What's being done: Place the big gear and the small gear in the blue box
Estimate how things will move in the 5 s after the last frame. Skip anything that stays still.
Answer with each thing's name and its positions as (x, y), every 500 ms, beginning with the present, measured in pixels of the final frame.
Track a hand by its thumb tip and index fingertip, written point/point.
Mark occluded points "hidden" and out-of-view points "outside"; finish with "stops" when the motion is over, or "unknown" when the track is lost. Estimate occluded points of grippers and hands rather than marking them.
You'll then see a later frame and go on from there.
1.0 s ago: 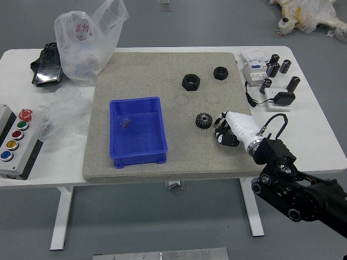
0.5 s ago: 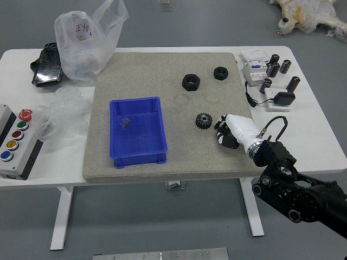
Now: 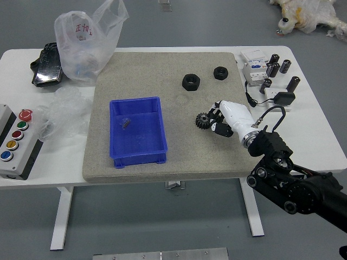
small black gear: (214, 118) (148, 112) (138, 135) (150, 148) (150, 148) (150, 148) (150, 148) (151, 148) stops
big black gear: (204, 121) (204, 121) (204, 121) hidden (204, 121) (204, 121) (181, 110) (153, 109) hidden (143, 133) (135, 138)
white five-fingered robot hand: (212, 122)/(209, 114) (147, 117)/(143, 109) (133, 135)/(125, 125) (134, 115)/(135, 78) (187, 125)/(190, 97) (197, 128)/(200, 109) (178, 120)/(178, 101) (145, 126)/(141, 101) (138, 129)/(134, 99) (171, 95)/(177, 69) (240, 80)/(245, 74)

